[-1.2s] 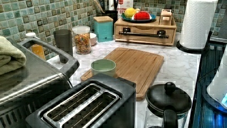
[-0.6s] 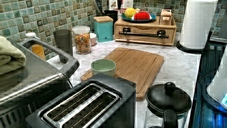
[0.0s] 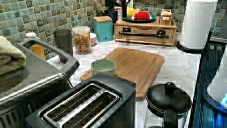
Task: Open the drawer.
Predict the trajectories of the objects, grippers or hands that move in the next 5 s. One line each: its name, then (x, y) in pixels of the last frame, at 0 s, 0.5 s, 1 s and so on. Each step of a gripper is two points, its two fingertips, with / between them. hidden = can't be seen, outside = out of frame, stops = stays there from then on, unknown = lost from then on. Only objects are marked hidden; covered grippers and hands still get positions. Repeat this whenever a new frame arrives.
black robot gripper: (114, 21)/(125, 17) (121, 29)/(127, 23) (128, 26)/(132, 20) (133, 21)/(136, 15) (137, 26)/(139, 19) (139, 32)/(141, 24) (139, 34)/(141, 27) (139, 36)/(141, 28) (139, 43)/(142, 34) (140, 46)/(142, 37) (141, 48)/(143, 39)

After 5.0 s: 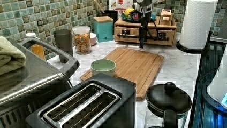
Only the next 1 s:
wooden drawer with black handle: (145, 34) (143, 36) (142, 40)
black robot gripper: (141, 48)/(143, 39) (139, 51)/(141, 42) (138, 56)/(140, 46)

